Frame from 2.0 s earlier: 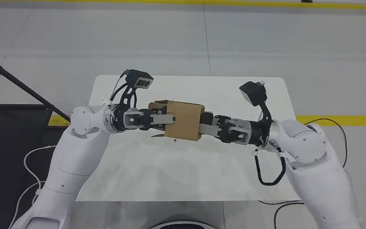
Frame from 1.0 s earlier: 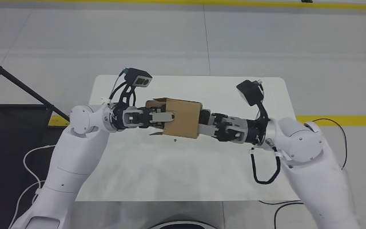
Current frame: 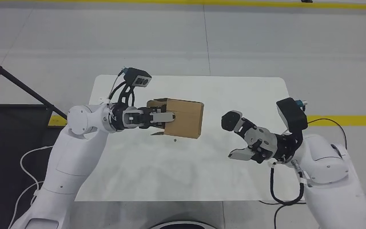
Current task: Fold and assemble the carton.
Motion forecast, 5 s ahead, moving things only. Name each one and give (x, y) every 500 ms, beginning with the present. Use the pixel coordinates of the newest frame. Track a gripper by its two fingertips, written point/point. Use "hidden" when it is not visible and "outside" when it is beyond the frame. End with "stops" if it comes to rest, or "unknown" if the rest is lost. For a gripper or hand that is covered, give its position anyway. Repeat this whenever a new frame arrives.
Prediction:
brown cardboard carton: (179, 118) (179, 119) (178, 122) (174, 124) (173, 125) (172, 125) (171, 124) (169, 122) (166, 123) (162, 124) (160, 125)
robot's left gripper: (176, 116)/(176, 116) (176, 116)/(176, 116) (182, 122)/(182, 123) (182, 135)/(182, 136) (181, 135)/(181, 135) (184, 137)/(184, 138) (176, 138)/(176, 138) (176, 137)/(176, 137) (170, 134)/(170, 134) (164, 135)/(164, 136) (161, 140)/(161, 140)

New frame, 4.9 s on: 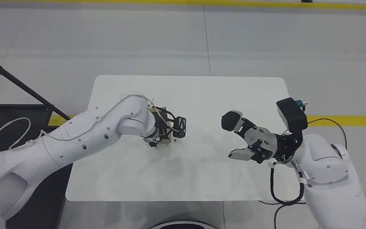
robot's left gripper: (161, 140)/(161, 141) (163, 140)/(163, 141) (164, 136)/(163, 146) (166, 122)/(162, 154) (164, 115)/(162, 151) (160, 114)/(157, 147) (160, 113)/(157, 146) (154, 110)/(150, 138) (148, 109)/(145, 134) (148, 115)/(145, 138) (140, 127)/(136, 147)
robot's right gripper: (232, 158)/(223, 116) (232, 158)/(223, 116) (232, 158)/(223, 116) (232, 158)/(224, 116) (230, 155)/(224, 116) (227, 145)/(222, 117) (226, 145)/(222, 117) (212, 131)/(211, 117) (209, 127)/(209, 116) (202, 131)/(205, 120) (186, 124)/(195, 117)

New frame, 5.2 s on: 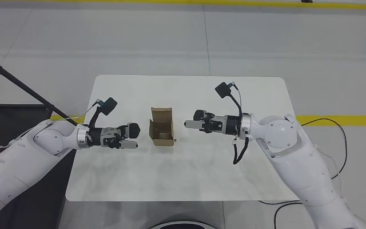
robot's left gripper: (139, 128)/(136, 147) (140, 129)/(139, 144) (138, 132)/(138, 140) (142, 131)/(141, 136) (146, 129)/(146, 130) (148, 128)/(148, 129) (149, 129)/(150, 128) (150, 129)/(151, 129) (152, 130)/(154, 128) (154, 128)/(154, 126) (149, 125)/(143, 120)
robot's right gripper: (186, 124)/(195, 117) (185, 126)/(195, 118) (179, 126)/(191, 121) (175, 129)/(188, 125) (168, 127)/(181, 125) (163, 126)/(178, 125) (161, 127)/(175, 126) (160, 127)/(175, 126) (158, 129)/(173, 128) (157, 130)/(172, 128) (154, 131)/(169, 127)

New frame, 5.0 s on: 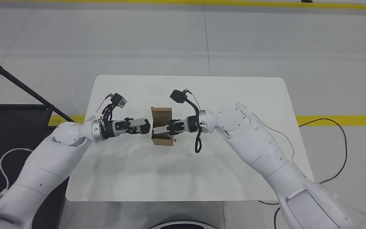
robot's left gripper: (149, 125)/(143, 120) (147, 123)/(139, 116) (148, 121)/(140, 111) (150, 120)/(142, 108) (152, 119)/(144, 106) (153, 121)/(148, 110) (155, 121)/(152, 108) (155, 122)/(154, 107) stops
robot's right gripper: (154, 131)/(169, 127) (148, 132)/(166, 128) (145, 133)/(163, 127) (143, 135)/(161, 127) (142, 137)/(160, 129) (142, 136)/(160, 129) (142, 135)/(160, 128) (144, 132)/(160, 127) (143, 134)/(161, 129) (143, 134)/(161, 129) (143, 130)/(160, 126)

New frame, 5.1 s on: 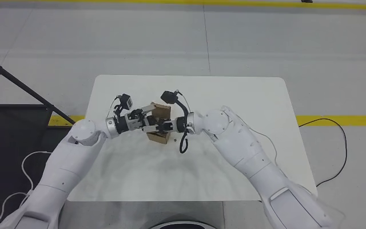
robot's left gripper: (156, 122)/(153, 105) (145, 116)/(136, 98) (135, 113)/(120, 95) (135, 113)/(120, 95) (136, 113)/(121, 95) (136, 113)/(121, 95) (136, 113)/(122, 95) (137, 113)/(123, 95) (137, 113)/(123, 96) (138, 115)/(123, 99) (139, 119)/(125, 107)

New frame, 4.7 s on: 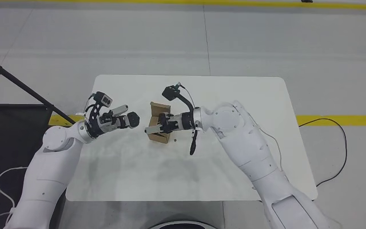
robot's left gripper: (139, 118)/(124, 106) (139, 118)/(125, 105) (138, 114)/(122, 96) (138, 113)/(123, 95) (137, 112)/(121, 94) stops
robot's right gripper: (146, 132)/(161, 120) (151, 131)/(164, 119) (165, 120)/(178, 114) (170, 103)/(183, 102) (163, 102)/(179, 101) (162, 102)/(174, 101) (161, 104)/(170, 102) (160, 106)/(169, 103) (159, 108)/(168, 104) (158, 110)/(166, 105) (159, 111)/(164, 107)

